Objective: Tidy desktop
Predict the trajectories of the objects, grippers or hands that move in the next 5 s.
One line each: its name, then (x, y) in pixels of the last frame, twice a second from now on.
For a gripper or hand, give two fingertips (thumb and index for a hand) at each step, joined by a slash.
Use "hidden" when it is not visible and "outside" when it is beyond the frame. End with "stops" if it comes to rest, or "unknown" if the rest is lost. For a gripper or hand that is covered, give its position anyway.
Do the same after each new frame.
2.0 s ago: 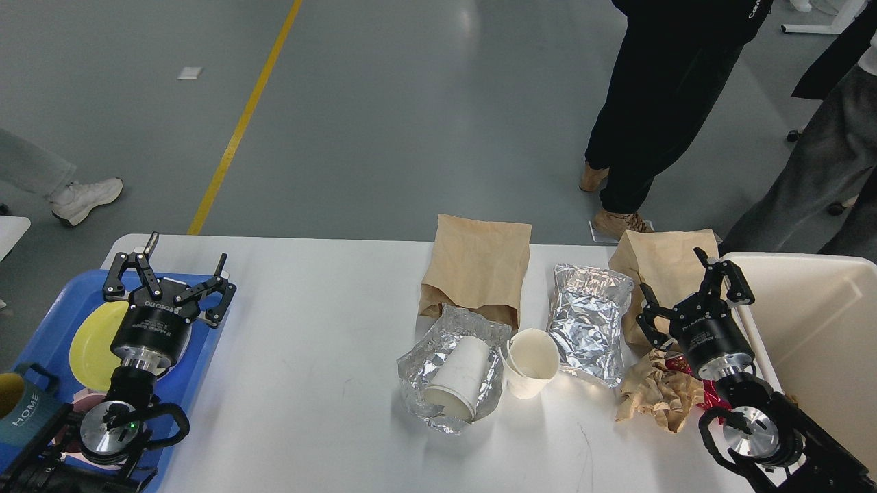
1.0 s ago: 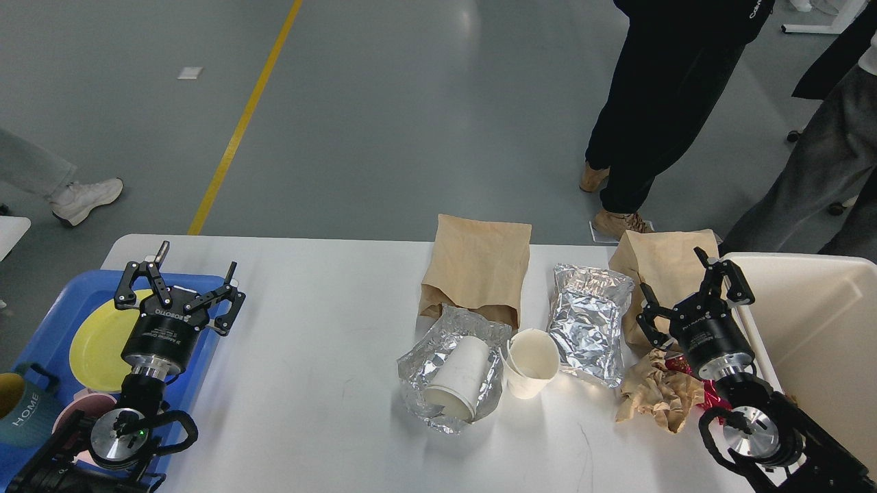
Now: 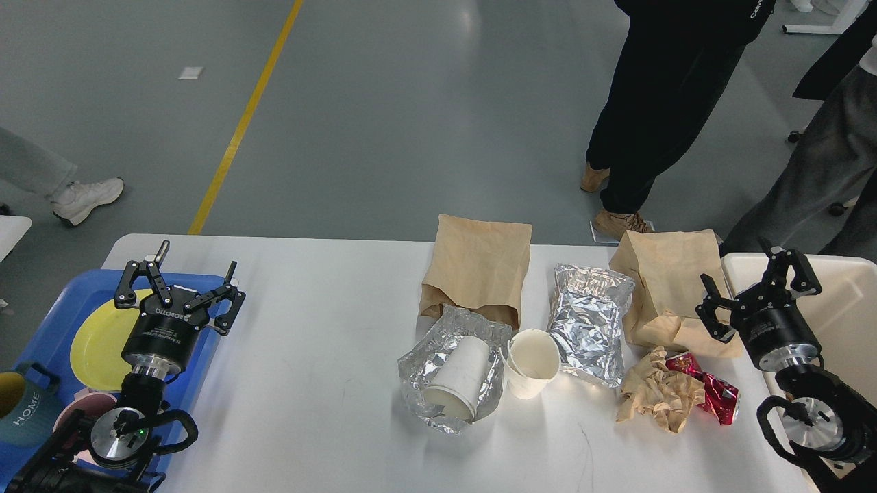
robot's right gripper: (757, 232)/(706, 267) (721, 244)/(672, 277) (716, 229)/(669, 265) (708, 205)/(682, 255) (668, 211)/(715, 235) (673, 272)/(749, 259) (682, 284)/(766, 277) (637, 266)/(710, 255) (652, 271)/(709, 263) (636, 296)/(688, 289) (643, 321)/(688, 315)

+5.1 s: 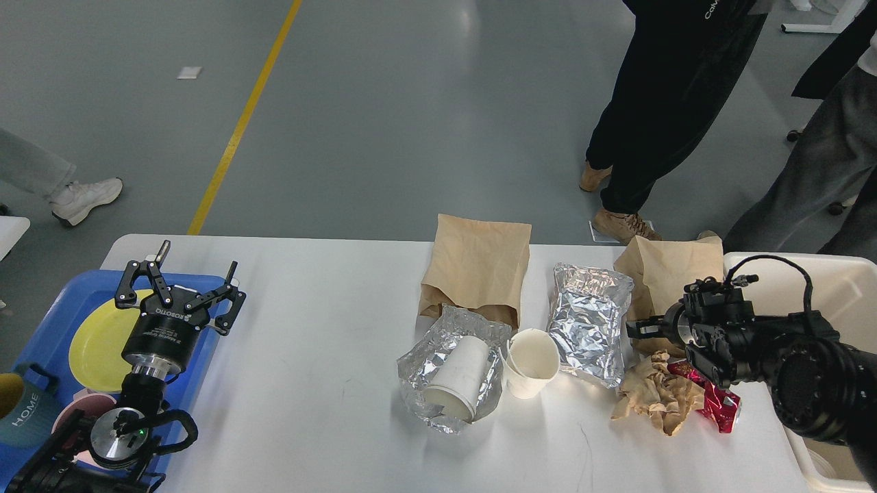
creased brown paper bag: (676, 294) (683, 298) (702, 295) (752, 280) (808, 275) (858, 283) (862, 347) (840, 379) (839, 390) (816, 419) (812, 421)
robot's right gripper: (643, 323)/(683, 318) (670, 324)/(673, 324) (677, 327)/(677, 327) (703, 300)/(703, 300) (788, 305)/(788, 305) (857, 320)/(857, 320) outside (827, 413)/(827, 413) (805, 406)/(866, 428) (812, 398)/(876, 423) (856, 348)/outside

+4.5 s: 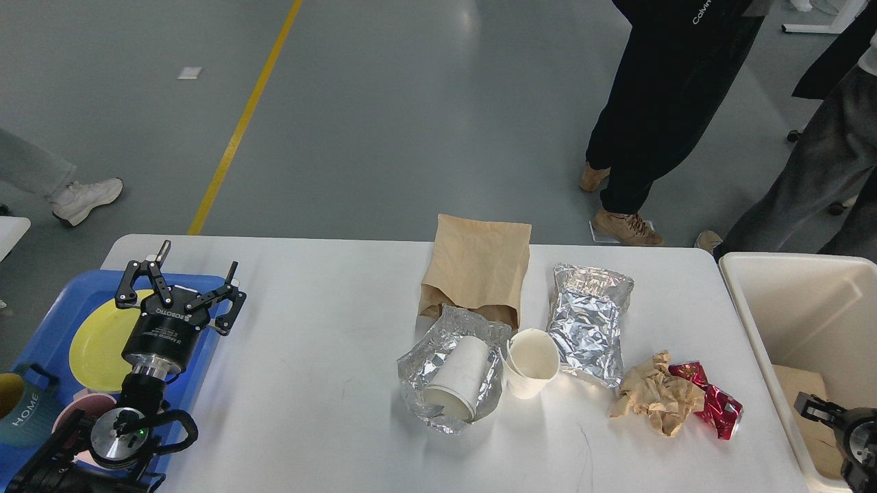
robot's right gripper: (811, 399)/(875, 424) (854, 356)/outside (775, 244)/(853, 232) (670, 288)/(753, 278) (623, 252)/(704, 244) (508, 224)/(564, 223) (493, 254)/(541, 265) (496, 275)/(541, 289) (485, 285)/(520, 299) (505, 291)/(505, 291) (505, 295)/(505, 295)

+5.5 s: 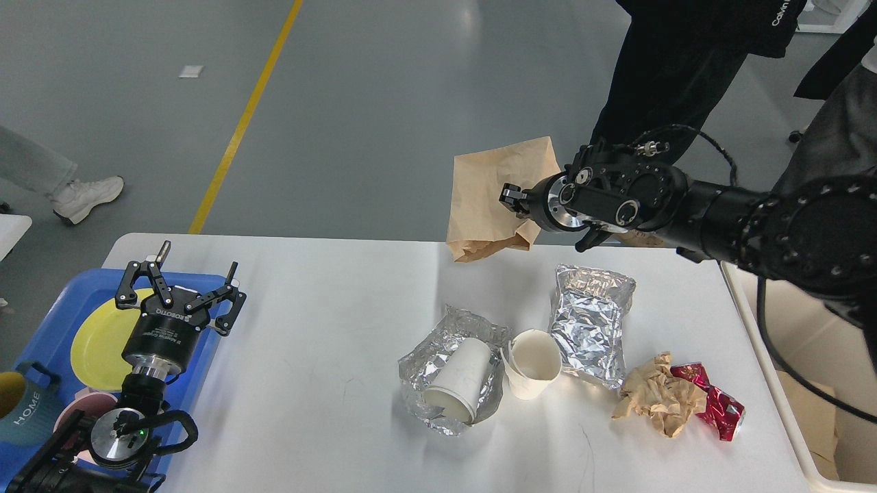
flat brown paper bag: (500, 199) (591, 194) (749, 264) hidden hidden (837, 409) (835, 420) (835, 423) stops
bystander's hand: outside outside (796, 14)/(800, 26) (794, 46)/(803, 52) (794, 75)/(807, 75) outside outside outside (769, 41)/(784, 40) outside outside
robot's right gripper: (514, 217)/(514, 217) (622, 182)/(622, 182) (803, 256)/(803, 256) outside outside (875, 433)/(875, 433) (848, 446)/(848, 446) (826, 415)/outside (825, 411)/outside (856, 373)/outside (808, 236)/outside

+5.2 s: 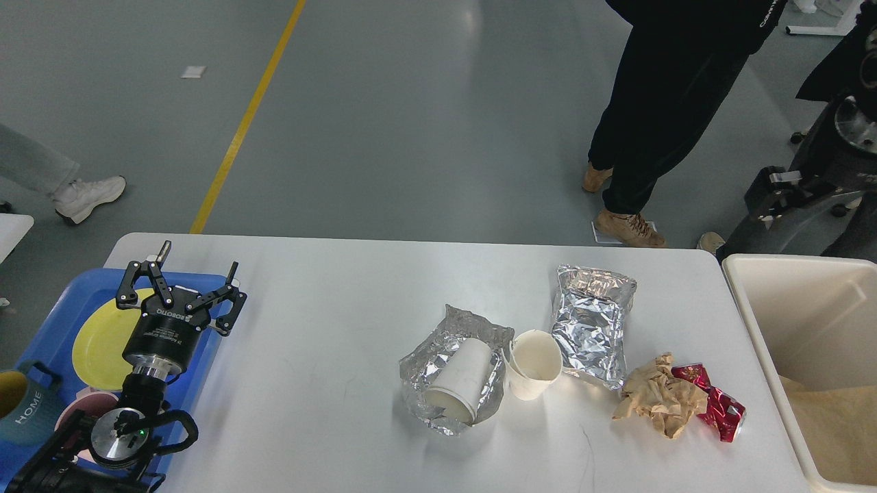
silver foil tray: (589, 322) (589, 322) (589, 322) (589, 322) (590, 322) (591, 322) (593, 320) (594, 302) (641, 250) (728, 253) (808, 267)
robot's right gripper: (768, 226)/(858, 209) (671, 271)/(757, 258) (637, 240)/(705, 236) (602, 301)/(655, 306) (595, 322)/(638, 328) (613, 335)/(619, 336) (616, 345)/(616, 345) (604, 332)/(604, 332) (666, 273)/(666, 273) (754, 294)/(754, 294) (834, 289)/(834, 289)

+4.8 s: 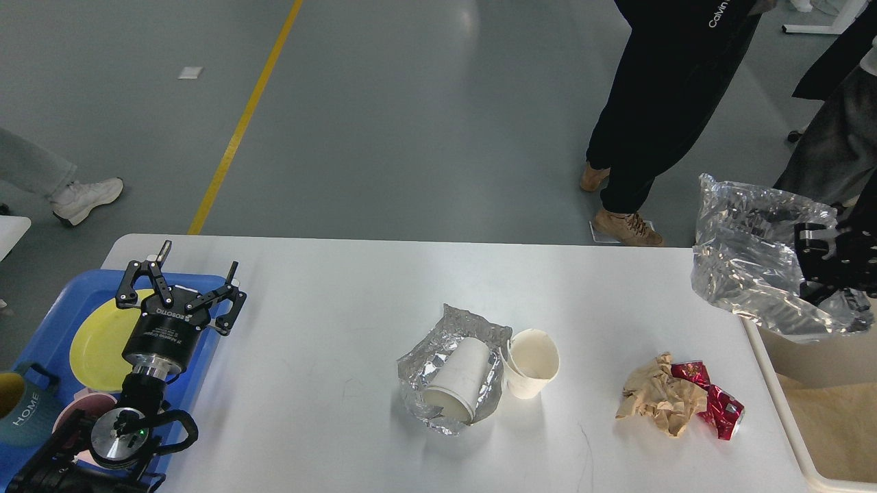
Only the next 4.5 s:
silver foil tray: (773, 259) (868, 280) (848, 351) (842, 393) (844, 401) (846, 405) (838, 411) (823, 390) (786, 354) (795, 361)
robot's right gripper: (807, 295)/(807, 295) outside outside (865, 423)/(865, 423) outside outside (873, 409)/outside (869, 375)/outside (848, 308)/outside (742, 262)/(835, 248)

